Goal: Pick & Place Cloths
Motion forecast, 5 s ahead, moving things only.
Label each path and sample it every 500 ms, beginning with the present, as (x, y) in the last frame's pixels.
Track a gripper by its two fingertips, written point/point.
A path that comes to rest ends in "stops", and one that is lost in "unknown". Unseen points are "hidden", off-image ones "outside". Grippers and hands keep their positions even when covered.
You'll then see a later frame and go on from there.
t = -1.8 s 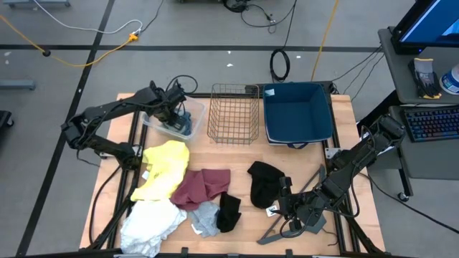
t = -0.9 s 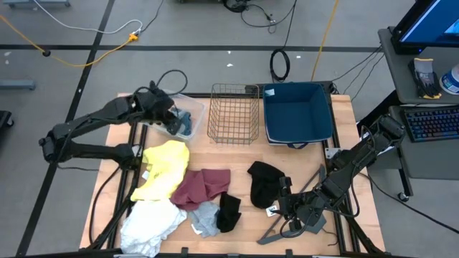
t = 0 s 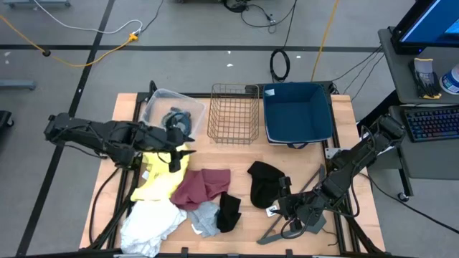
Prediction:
robot's left gripper: (196, 142)/(197, 152) (200, 163)/(199, 173) (199, 174)/(197, 184) stops
robot's right gripper: (270, 211)/(269, 202) (268, 213)/(266, 204) (260, 216)/(257, 207) (250, 220)/(246, 211) (237, 225)/(234, 217) (233, 222)/(231, 214) (234, 221)/(232, 213) (232, 227)/(230, 219) (232, 227)/(230, 219) (232, 219)/(232, 217) (232, 219)/(232, 219)

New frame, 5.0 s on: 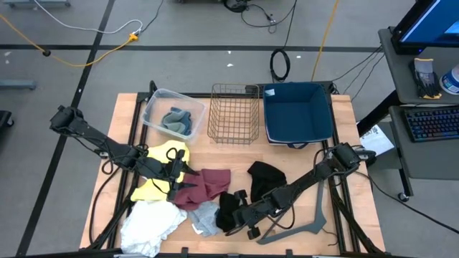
black sock: (227, 212) (229, 216) (229, 216) (231, 212) (231, 207) (228, 200) (225, 195) (220, 190) (216, 185) (214, 182) (217, 185)
robot's left gripper: (200, 176)/(198, 186) (200, 176)/(198, 186) (201, 176)/(199, 186) (202, 176)/(200, 186) (202, 177)/(199, 188) (211, 180)/(206, 196) (215, 178)/(209, 195) (214, 181)/(206, 199) (217, 180)/(210, 198) (221, 172)/(220, 181) (221, 173)/(221, 173)
robot's right gripper: (232, 219)/(232, 219) (232, 221)/(232, 221) (236, 212)/(236, 212) (239, 208)/(239, 208) (240, 205)/(240, 205) (236, 196)/(236, 196) (233, 188)/(233, 188) (230, 185)/(230, 185) (220, 177)/(220, 177) (216, 180)/(216, 179) (220, 194)/(220, 193)

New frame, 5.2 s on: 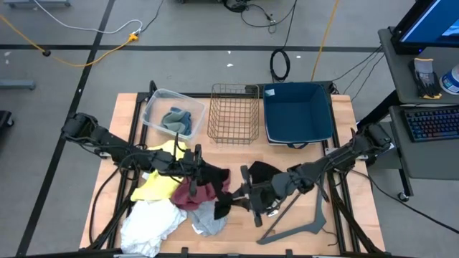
black sock: (218, 188) (214, 179) (199, 153) (186, 124) (181, 107) (176, 105) (179, 111) (182, 116) (183, 119) stops
robot's left gripper: (221, 171)/(221, 171) (221, 161)/(221, 161) (205, 137)/(205, 137) (190, 108)/(190, 108) (179, 89)/(179, 89) (174, 85)/(174, 85) (182, 90)/(182, 90) (185, 103)/(185, 103) (183, 108)/(183, 108) (180, 110)/(180, 110) (179, 111)/(183, 112)
robot's right gripper: (224, 204)/(224, 203) (233, 213)/(231, 205) (242, 221)/(239, 211) (248, 226)/(244, 217) stops

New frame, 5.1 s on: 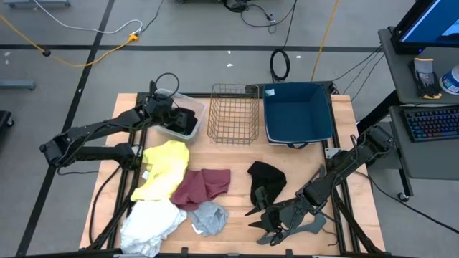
black beanie with white tag: (266, 184) (266, 184) (266, 184) (266, 184) (266, 184) (266, 184) (266, 184) (267, 183) (264, 184) (255, 187) (255, 188)
robot's left gripper: (179, 112)/(184, 114) (180, 113)/(186, 115) (183, 112)/(188, 114) (195, 128)/(198, 134) (204, 143)/(205, 151) (204, 160)/(203, 169) (204, 164)/(203, 173) (204, 164)/(203, 173) (205, 163)/(204, 172) (206, 163)/(205, 172) (218, 177)/(216, 186)
robot's right gripper: (248, 225)/(245, 216) (248, 225)/(245, 216) (248, 225)/(245, 216) (253, 219)/(250, 211) (256, 208)/(254, 199) (264, 192)/(264, 184) (267, 190)/(268, 182) (271, 190)/(272, 182) (272, 186)/(272, 183) (256, 196)/(256, 196) (252, 196)/(252, 196)

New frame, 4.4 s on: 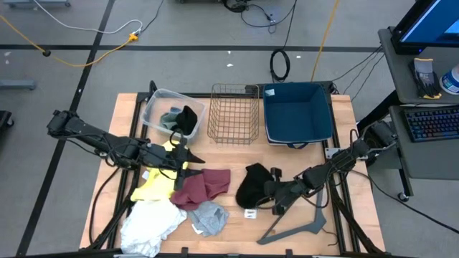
black beanie with white tag: (255, 187) (255, 188) (255, 189) (255, 187) (254, 183) (253, 179) (254, 180) (255, 184) (257, 189) (254, 184) (248, 165)
robot's left gripper: (205, 163)/(205, 172) (215, 174)/(213, 183) (225, 180)/(222, 190) (227, 176)/(222, 192) (231, 173)/(228, 189) (246, 179)/(243, 195) (256, 188)/(253, 198) (251, 194)/(251, 194) (248, 183)/(248, 183) (245, 164)/(245, 164) (244, 146)/(244, 146)
robot's right gripper: (260, 194)/(260, 194) (251, 198)/(251, 198) (260, 187)/(260, 187) (259, 177)/(259, 177) (256, 171)/(256, 171) (256, 170)/(256, 170) (256, 170)/(256, 170) (257, 181)/(256, 179) (263, 200)/(261, 193) (274, 218)/(270, 211) (276, 219)/(272, 212)

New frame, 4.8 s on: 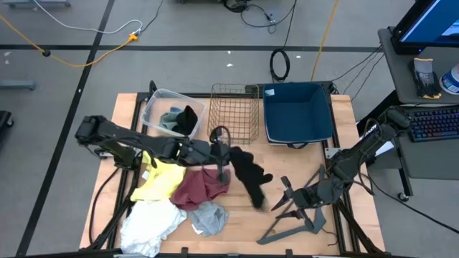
black beanie with white tag: (250, 174) (246, 152) (242, 129) (238, 107) (232, 101) (230, 105) (231, 108) (233, 114) (235, 118) (235, 121) (236, 123)
robot's left gripper: (243, 152)/(243, 152) (246, 135)/(246, 135) (244, 111)/(244, 111) (235, 87)/(235, 87) (228, 79)/(228, 79) (227, 84)/(227, 84) (230, 86)/(230, 86) (234, 93)/(234, 93) (237, 104)/(237, 104) (237, 112)/(237, 112) (238, 113)/(241, 119)
robot's right gripper: (275, 219)/(272, 212) (276, 219)/(273, 212) (276, 218)/(273, 212) (276, 217)/(273, 211) (277, 216)/(274, 209) (278, 215)/(275, 209) (282, 200)/(279, 194) (286, 195)/(283, 188) stops

